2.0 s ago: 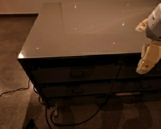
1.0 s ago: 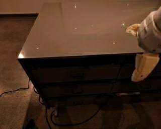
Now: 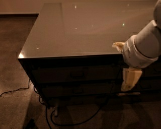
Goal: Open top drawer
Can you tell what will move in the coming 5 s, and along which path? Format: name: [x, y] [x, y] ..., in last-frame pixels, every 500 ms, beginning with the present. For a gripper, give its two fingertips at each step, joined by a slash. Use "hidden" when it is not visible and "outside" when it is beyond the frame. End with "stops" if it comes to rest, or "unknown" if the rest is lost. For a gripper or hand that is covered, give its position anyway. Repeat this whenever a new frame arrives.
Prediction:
robot gripper: [113, 46]/[122, 90] [109, 48]/[118, 89] [107, 50]/[116, 91] [100, 59]/[109, 100] [93, 64]/[102, 102] [89, 66]/[97, 100] [91, 63]/[98, 93] [91, 63]/[98, 92] [95, 61]/[100, 89] [98, 60]/[101, 87] [97, 62]/[99, 88]

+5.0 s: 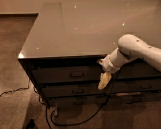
gray drawer: [76, 73] [76, 73] [76, 73] [76, 73] [76, 73] [76, 75] [76, 79] [76, 80] [76, 80] [76, 78] [76, 75]
green chip bag: hidden hidden hidden hidden hidden hidden [73, 66] [74, 67] [74, 67] [73, 64] [73, 60]
robot gripper: [97, 62]/[99, 88] [94, 62]/[96, 88] [92, 61]/[93, 87] [92, 62]/[92, 86] [93, 63]/[92, 87] [93, 69]/[92, 84] [94, 77]/[94, 85] [94, 78]/[94, 86] [94, 78]/[94, 87] [90, 73]/[91, 86] [84, 66]/[87, 91]

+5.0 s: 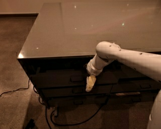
gray drawer: [76, 75] [76, 75] [76, 76] [76, 77] [77, 79] [77, 82] [77, 83] [77, 89] [77, 91] stops
green chip bag: [73, 60] [73, 60] [74, 62] [74, 63] [74, 66] [74, 69] [74, 71] [75, 77] [75, 80] stops
robot gripper: [84, 66]/[87, 91] [84, 68]/[86, 93] [84, 70]/[85, 90] [85, 74]/[85, 86] [87, 78]/[87, 88] [92, 81]/[92, 96] [100, 84]/[98, 116] [102, 87]/[100, 121] [101, 87]/[100, 121] [99, 85]/[101, 118] [97, 82]/[105, 114]

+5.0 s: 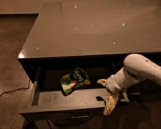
gray drawer: [77, 92] [77, 92] [77, 92] [77, 92] [77, 92] [77, 92] [77, 92] [77, 92] [77, 92] [78, 94] [78, 98]
green chip bag: [75, 81] [75, 81] [75, 81] [75, 81] [75, 81] [75, 81] [75, 81] [75, 81] [75, 81] [75, 83] [75, 87]
robot gripper: [97, 82]/[105, 114] [94, 83]/[104, 117] [91, 83]/[104, 119] [90, 84]/[103, 121] [90, 86]/[104, 121] [90, 87]/[105, 122] [89, 88]/[104, 123] [90, 94]/[105, 126] [91, 100]/[105, 128] [92, 104]/[101, 124] [94, 111]/[100, 126]

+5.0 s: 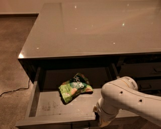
robot gripper: [94, 111]/[100, 126] [94, 109]/[99, 125] [95, 112]/[101, 127] [97, 112]/[107, 128] [99, 110]/[113, 128] [102, 105]/[119, 128] [104, 96]/[121, 128] [103, 89]/[119, 127] [101, 84]/[115, 123] [97, 90]/[105, 114] [92, 95]/[96, 106]

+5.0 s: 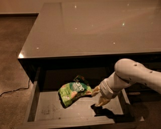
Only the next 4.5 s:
gray drawer: [78, 100] [78, 100] [78, 100] [78, 100] [78, 100] [78, 100] [78, 102] [78, 103] [78, 103] [79, 107]
green chip bag: [75, 90] [75, 90] [75, 90] [75, 90] [75, 90] [75, 91] [76, 94] [76, 94] [76, 94] [76, 104]
robot gripper: [92, 95]/[96, 106] [92, 99]/[94, 104] [92, 103]/[94, 106] [93, 107]/[95, 110] [96, 110]/[98, 113] [97, 113]/[99, 116] [97, 118]/[100, 121] [97, 118]/[100, 121] [97, 118]/[100, 121] [94, 104]/[109, 127]

